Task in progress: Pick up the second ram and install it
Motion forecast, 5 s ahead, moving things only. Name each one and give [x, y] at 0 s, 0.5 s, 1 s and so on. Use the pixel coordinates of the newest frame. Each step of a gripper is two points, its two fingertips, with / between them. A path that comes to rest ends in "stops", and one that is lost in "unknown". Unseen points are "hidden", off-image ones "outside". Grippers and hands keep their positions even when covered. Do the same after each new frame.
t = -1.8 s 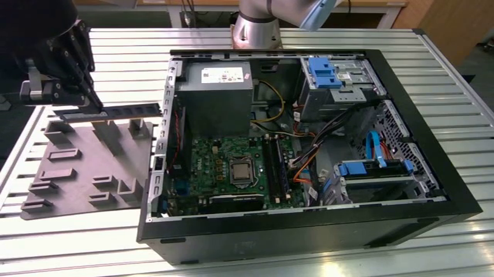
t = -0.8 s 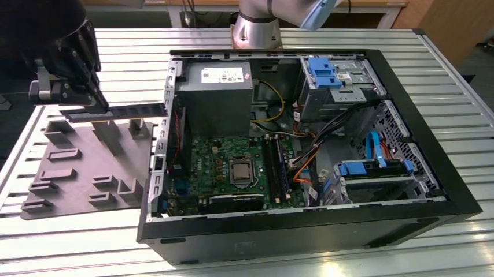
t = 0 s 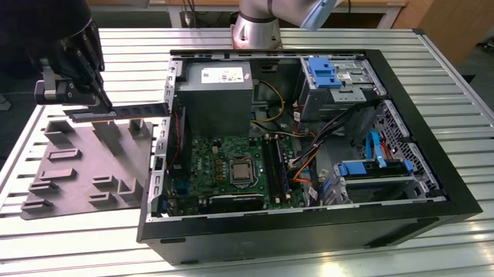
blue RAM stick: [117, 113] [120, 113] [122, 112] [125, 112] [128, 112] [131, 112] [133, 112] [136, 112] [139, 112] [141, 112] [144, 112]
gripper: [104, 116]/[103, 117] [106, 116]/[106, 117] [108, 116]/[108, 117] [110, 115]/[110, 116] [114, 115]/[113, 116] [117, 115]/[117, 116] [120, 115]/[120, 116] [122, 115]/[122, 116] [125, 115]/[125, 116] [128, 115]/[128, 116] [131, 114]/[130, 116]

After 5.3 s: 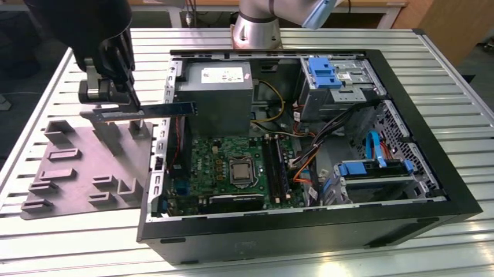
blue RAM stick: [145, 112] [150, 112] [154, 111] [160, 111] [164, 111] [168, 111] [172, 111] [176, 110] [179, 110] [183, 110] [187, 110]
gripper: [132, 114]/[132, 115] [136, 114]/[136, 115] [141, 114]/[141, 115] [147, 114]/[147, 115] [152, 114]/[152, 115] [156, 113]/[156, 114] [159, 113]/[159, 114] [163, 113]/[163, 114] [167, 113]/[167, 114] [170, 113]/[170, 114] [173, 113]/[173, 114]

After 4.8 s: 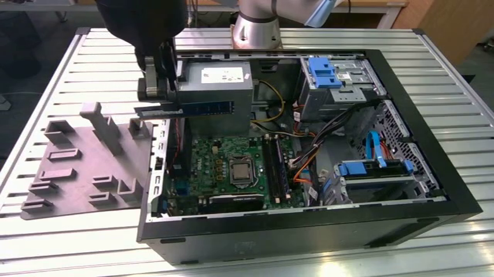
blue RAM stick: [185, 110] [189, 110] [192, 110] [194, 110] [198, 110] [201, 110] [205, 109] [209, 109] [212, 109] [215, 110] [219, 111]
gripper: [172, 113]/[172, 114] [175, 112]/[175, 114] [179, 112]/[179, 113] [183, 112]/[183, 113] [186, 112]/[186, 113] [189, 112]/[189, 113] [193, 112]/[193, 113] [197, 112]/[197, 113] [201, 111]/[201, 113] [205, 112]/[205, 113] [210, 112]/[210, 113]

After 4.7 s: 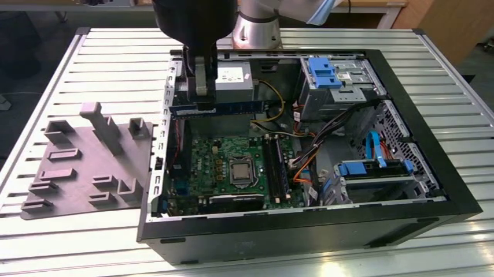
blue RAM stick: [217, 110] [221, 111] [224, 112] [228, 113] [231, 113] [233, 114] [235, 115] [236, 116] [238, 117] stops
gripper: [206, 112]/[206, 113] [211, 113]/[211, 114] [214, 114]/[214, 115] [217, 115]/[217, 116] [220, 116]/[220, 117] [222, 117]/[222, 118] [223, 117]/[223, 118] [225, 118]/[225, 119] [228, 119]/[228, 120] stops

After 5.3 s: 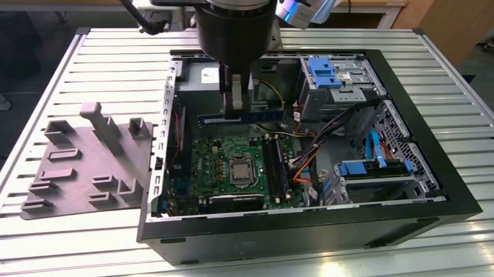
blue RAM stick: [241, 119] [242, 119] [243, 119] [244, 120] [245, 121] [247, 122] [248, 123] [250, 124] [251, 126] stops
gripper: [232, 120]/[232, 121] [233, 121]/[233, 121] [234, 121]/[234, 122] [235, 121]/[235, 122] [237, 122]/[237, 123] [239, 123]/[239, 124] [240, 124]/[240, 125] [241, 125]/[242, 126] [242, 126]/[242, 127] stops

